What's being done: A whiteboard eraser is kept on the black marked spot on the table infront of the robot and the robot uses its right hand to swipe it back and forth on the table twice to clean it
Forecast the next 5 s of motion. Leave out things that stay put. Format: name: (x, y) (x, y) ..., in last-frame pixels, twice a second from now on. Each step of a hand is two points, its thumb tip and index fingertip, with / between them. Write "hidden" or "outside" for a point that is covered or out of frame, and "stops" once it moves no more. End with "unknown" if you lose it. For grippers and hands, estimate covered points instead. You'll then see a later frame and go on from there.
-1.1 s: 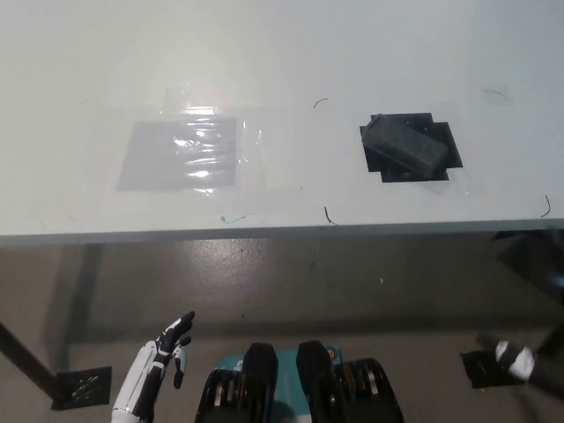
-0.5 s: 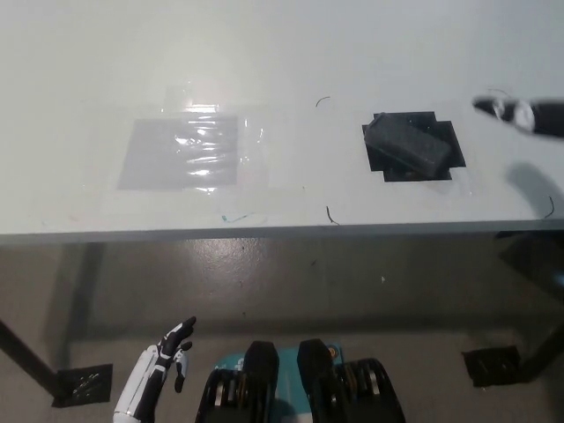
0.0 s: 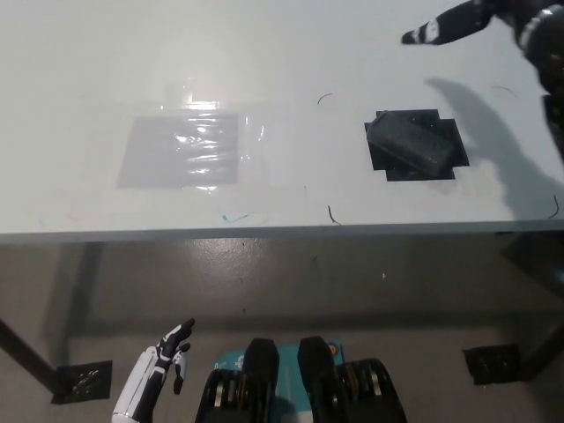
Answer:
dark grey whiteboard eraser: (409, 144) (409, 144) (409, 144) (409, 144) (406, 144) (399, 142) (405, 136) (368, 142) (338, 151) (376, 149) (503, 141)
left robot hand: (176, 393)/(193, 320) (172, 391)/(190, 316) (172, 386)/(191, 308) (178, 387)/(199, 306) (182, 386)/(205, 304) (180, 384)/(204, 302) (181, 380)/(204, 297) (177, 377)/(202, 294) (174, 417)/(197, 334) (172, 415)/(196, 332) (170, 410)/(193, 327)
right robot hand: (403, 40)/(463, 0) (399, 121)/(404, 50) (399, 140)/(404, 78) (395, 159)/(403, 95) (391, 180)/(413, 117) (393, 170)/(427, 121) (399, 156)/(432, 113) (359, 164)/(390, 112) (330, 171)/(355, 116) (367, 169)/(394, 106) (477, 160)/(509, 96)

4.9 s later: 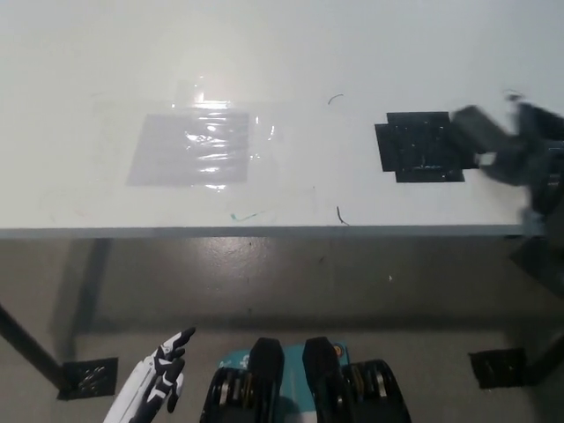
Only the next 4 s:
dark grey whiteboard eraser: (488, 139) (562, 148) (488, 140) (342, 145) (365, 142) (406, 136) stops
left robot hand: (170, 412)/(194, 329) (167, 402)/(190, 319) (168, 398)/(192, 315) (168, 392)/(193, 309) (166, 390)/(191, 307) (164, 389)/(189, 306) (163, 387)/(188, 304) (163, 388)/(188, 306) (164, 390)/(188, 309)
right robot hand: (477, 160)/(509, 96) outside (471, 159)/(501, 124) (332, 165)/(354, 129) (357, 159)/(377, 117) (395, 146)/(417, 100) (390, 128)/(417, 74) outside (417, 68)/(476, 0)

